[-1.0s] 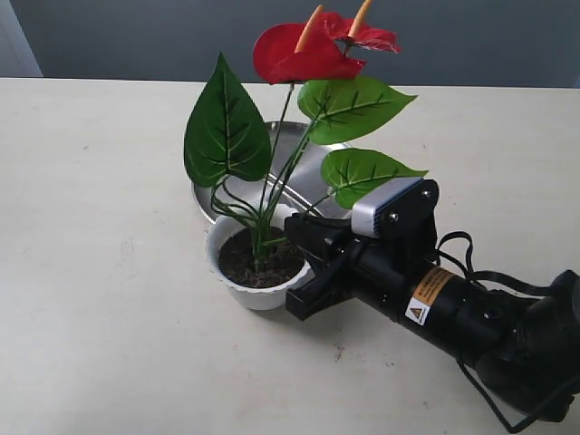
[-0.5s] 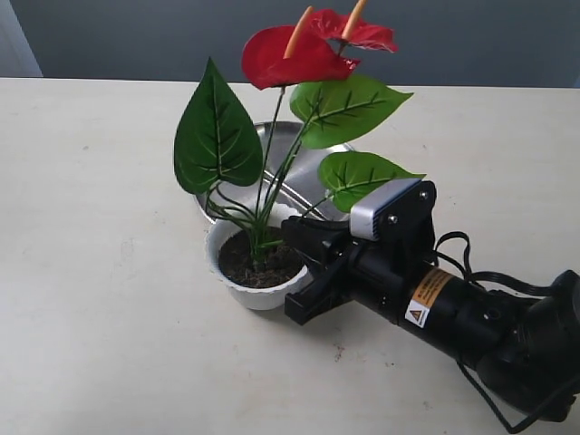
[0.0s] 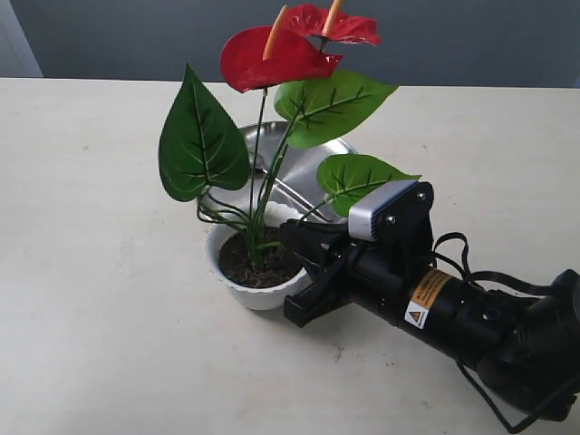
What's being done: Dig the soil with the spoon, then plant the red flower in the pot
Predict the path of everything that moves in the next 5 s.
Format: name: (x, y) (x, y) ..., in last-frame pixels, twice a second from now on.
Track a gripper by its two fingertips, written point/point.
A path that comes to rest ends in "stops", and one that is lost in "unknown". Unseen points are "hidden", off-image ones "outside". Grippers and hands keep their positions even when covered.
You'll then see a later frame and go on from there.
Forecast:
red flower plant with green leaves: (285, 134) (317, 141) (337, 140) stops
robot's right gripper: (286, 236)/(287, 234) (282, 264)/(296, 254) (276, 260)/(292, 248) (345, 225)/(345, 225) (536, 125)/(536, 125) (525, 139)/(525, 139) (576, 135)/(576, 135) outside outside outside outside

